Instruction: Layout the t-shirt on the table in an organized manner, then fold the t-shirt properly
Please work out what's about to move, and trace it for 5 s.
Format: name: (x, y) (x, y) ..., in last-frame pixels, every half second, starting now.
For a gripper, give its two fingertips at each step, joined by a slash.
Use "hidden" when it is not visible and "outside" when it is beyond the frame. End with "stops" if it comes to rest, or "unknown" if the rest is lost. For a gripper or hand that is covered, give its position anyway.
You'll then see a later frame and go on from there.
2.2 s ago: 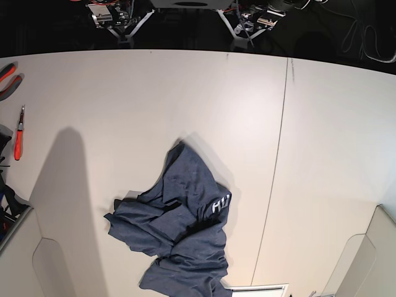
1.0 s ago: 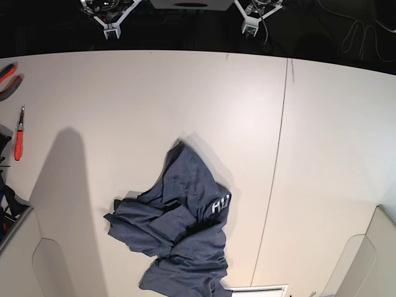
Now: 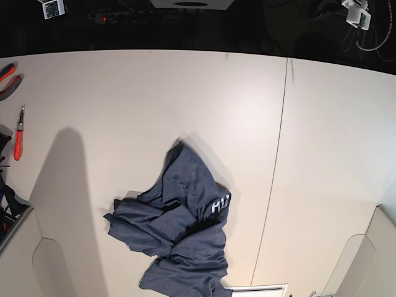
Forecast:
dark blue t-shirt: (181, 229) (181, 229) (181, 229) (181, 229) (181, 229) (181, 229) (181, 229) (179, 227) (178, 224) (184, 223) (202, 223)
robot's left gripper: (312, 18)/(311, 18) (321, 89)/(320, 89) (308, 134)/(297, 127) (254, 171)/(239, 161) (196, 217)/(182, 209) (194, 223)/(179, 214) (180, 217)/(165, 209) (192, 211)/(177, 203) (196, 212)/(195, 212) (251, 212)/(250, 211) (302, 249)/(301, 249)
robot's right gripper: (67, 6)/(67, 6) (72, 70)/(72, 70) (79, 134)/(61, 137) (101, 145)/(85, 146) (119, 195)/(102, 194) (124, 203)/(107, 202) (124, 205)/(107, 203) (124, 205)/(107, 203) (117, 212)/(116, 212) (77, 208)/(77, 208) (83, 242)/(82, 242)

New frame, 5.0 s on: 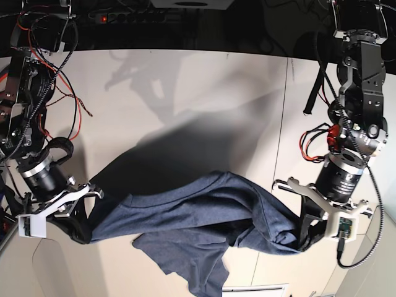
dark blue t-shirt: (202, 223) (231, 207) (231, 200) (231, 201) (231, 204) (225, 203) (213, 184) (212, 169) (214, 226) (208, 257) (217, 196)
robot's left gripper: (302, 249)/(301, 249) (318, 223)/(317, 222) (316, 221)/(315, 221) (315, 214)/(314, 214) (314, 210)/(313, 210) (315, 210)/(314, 210) (314, 173)/(313, 173) (312, 150)/(311, 149) outside (362, 274)/(361, 274) (344, 201)/(343, 201)
robot's right gripper: (83, 242)/(82, 242) (87, 242)/(86, 242) (206, 139)/(190, 152) (208, 170)/(201, 188) (215, 189)/(215, 190) (184, 229)/(184, 229) (167, 138)/(167, 139) (141, 110)/(140, 111) outside (140, 251)/(139, 252) (138, 172)/(137, 173)

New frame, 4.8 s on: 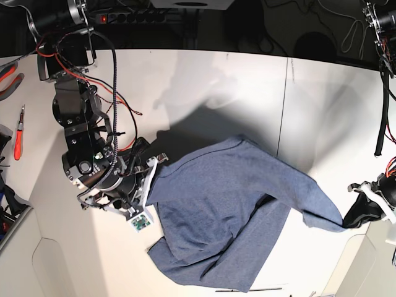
dark blue t-shirt: (228, 210) (201, 174) (194, 160) (193, 157) (192, 157) (192, 157) (194, 156) (201, 156) (209, 157) (213, 155) (207, 175)
robot's left gripper: (349, 227)/(348, 227) (341, 152)/(341, 152) (353, 146)/(340, 140) (358, 157)/(345, 151) (314, 249)/(314, 249) (238, 258)/(238, 257) (246, 204)/(246, 204) (289, 198)/(288, 198) (261, 198)/(260, 197) (269, 201)/(269, 201) (299, 198)/(298, 197)
robot's right gripper: (138, 201)/(138, 201) (120, 116)/(120, 116) (108, 91)/(94, 104) (122, 136)/(104, 151) (184, 147)/(184, 147) (175, 81)/(175, 81) (174, 62)/(174, 62) (129, 100)/(129, 100) (215, 141)/(215, 141) (217, 98)/(217, 98) (141, 139)/(141, 139)

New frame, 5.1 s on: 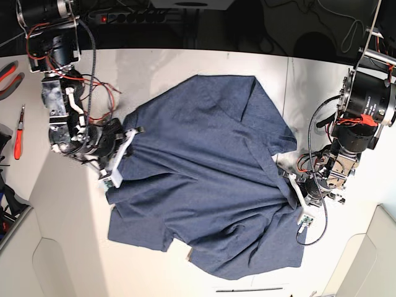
dark blue t-shirt: (205, 181) (198, 172) (178, 163) (167, 160) (167, 160) (169, 160) (175, 163) (184, 167) (190, 171) stops
robot's left gripper: (298, 194)/(298, 194) (279, 163)/(278, 162) (240, 174)/(240, 173) (278, 194)/(266, 189) (260, 215)/(243, 212) (261, 203)/(259, 203) (294, 211)/(293, 211) (302, 205)/(301, 204) (319, 203)/(318, 203) (322, 202)/(321, 202) (324, 202)/(320, 202)
robot's right gripper: (122, 152)/(122, 152) (104, 171)/(104, 171) (158, 150)/(158, 150) (151, 122)/(151, 122) (141, 136)/(141, 136) (143, 132)/(143, 132) (142, 130)/(142, 130) (137, 131)/(137, 131) stops

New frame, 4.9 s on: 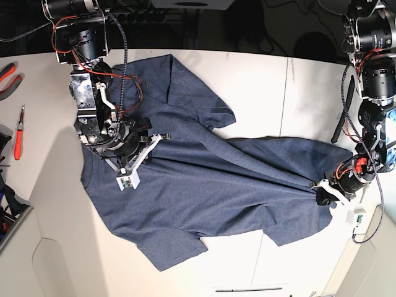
dark blue t-shirt: (191, 171) (191, 170) (190, 170) (190, 170) (192, 166) (200, 161) (200, 160) (200, 160) (200, 159) (200, 157) (187, 148)
robot's left gripper: (322, 202)/(321, 202) (326, 201)/(320, 202) (317, 189)/(309, 190) (323, 190)/(322, 190) (340, 151)/(339, 151) (352, 99)/(351, 99) (370, 104)/(369, 106) (286, 131)/(285, 131) (335, 126)/(335, 126) (374, 129)/(374, 129) (338, 145)/(337, 145)
robot's right gripper: (136, 131)/(136, 131) (136, 131)/(136, 131) (136, 131)/(136, 131) (136, 131)/(136, 131) (135, 131)/(135, 131) (135, 132)/(135, 132) (135, 132)/(134, 132) (135, 132)/(134, 132) (135, 132)/(134, 132) (134, 132)/(134, 132) (116, 143)/(116, 143)

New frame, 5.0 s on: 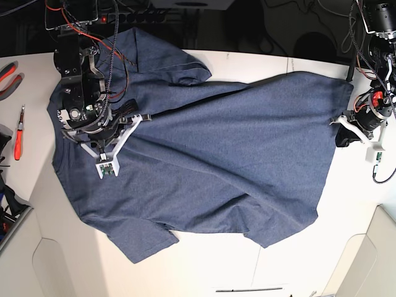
robot's left gripper: (338, 145)/(337, 145) (323, 133)/(322, 133) (319, 110)/(319, 110) (319, 115)/(319, 115) (319, 115)/(319, 115) (319, 115)/(319, 115) (311, 117)/(311, 117) stops
robot's right gripper: (116, 143)/(116, 143) (125, 96)/(125, 96) (130, 67)/(130, 67) (119, 68)/(119, 68) (170, 33)/(170, 33) (123, 83)/(123, 83) (156, 62)/(156, 62) (171, 44)/(171, 44) (200, 27)/(200, 27) (182, 32)/(182, 33) (214, 39)/(214, 39)

